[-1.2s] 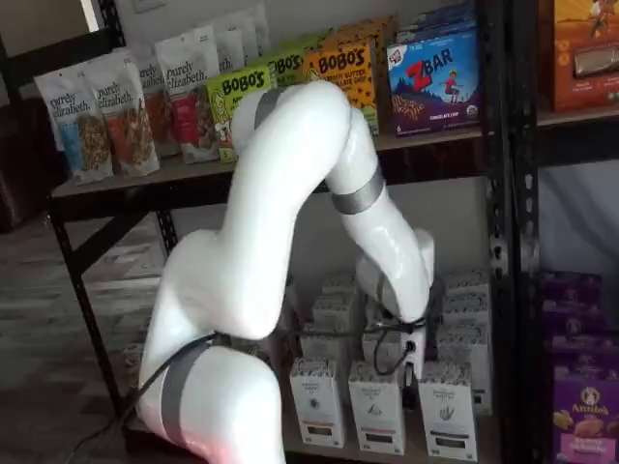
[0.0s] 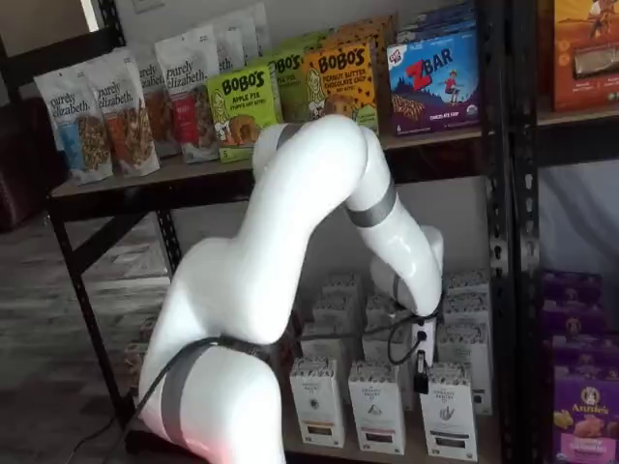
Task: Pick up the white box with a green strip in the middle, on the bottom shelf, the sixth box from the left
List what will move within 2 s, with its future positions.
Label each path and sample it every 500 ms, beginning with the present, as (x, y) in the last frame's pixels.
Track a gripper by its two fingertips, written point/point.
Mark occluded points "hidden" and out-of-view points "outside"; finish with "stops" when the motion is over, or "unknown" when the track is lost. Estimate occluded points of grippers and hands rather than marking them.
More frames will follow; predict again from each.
gripper: (421, 387)/(423, 354) (428, 390)/(429, 359) (435, 396)/(436, 365) (436, 396)/(436, 371) (435, 396)/(436, 375)

